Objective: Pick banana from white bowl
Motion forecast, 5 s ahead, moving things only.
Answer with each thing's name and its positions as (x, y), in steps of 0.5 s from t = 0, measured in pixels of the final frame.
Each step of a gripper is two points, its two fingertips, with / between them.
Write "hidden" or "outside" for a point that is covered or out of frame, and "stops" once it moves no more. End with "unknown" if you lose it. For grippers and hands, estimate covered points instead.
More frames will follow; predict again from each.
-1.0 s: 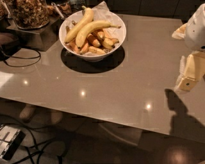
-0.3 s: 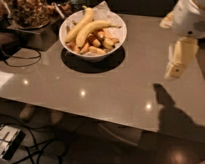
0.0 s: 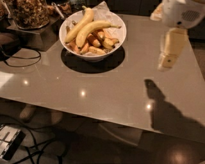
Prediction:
robot gripper: (162, 70)/(152, 18) (156, 65)/(145, 14) (153, 63)/(142, 13) (139, 47)/(130, 3) (126, 40)/(119, 1) (113, 37)/(108, 2) (101, 34)/(98, 4) (96, 32)/(95, 11) (95, 31)/(94, 14) (96, 33)/(95, 16) (96, 35)/(95, 18)

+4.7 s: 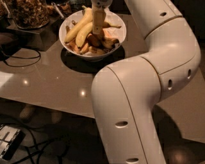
yellow banana: (92, 28) (92, 28) (92, 28) (92, 28) (92, 28) (92, 27) (92, 26) (91, 25) (88, 23) (84, 25) (83, 26)
robot gripper: (96, 34)/(95, 17) (95, 36)/(95, 18) (95, 37)/(94, 19) (95, 34)/(95, 21) (96, 33)/(96, 22) (96, 32)/(96, 21) (98, 30)/(98, 20) (97, 29)/(97, 18) (94, 28)/(94, 17) (90, 30)/(91, 18) (88, 31)/(89, 20)

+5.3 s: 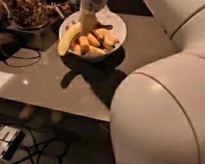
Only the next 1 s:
yellow banana: (78, 30) (69, 36) (66, 39)
robot gripper: (84, 36)/(85, 24) (76, 41)/(77, 29) (72, 44)/(74, 31)

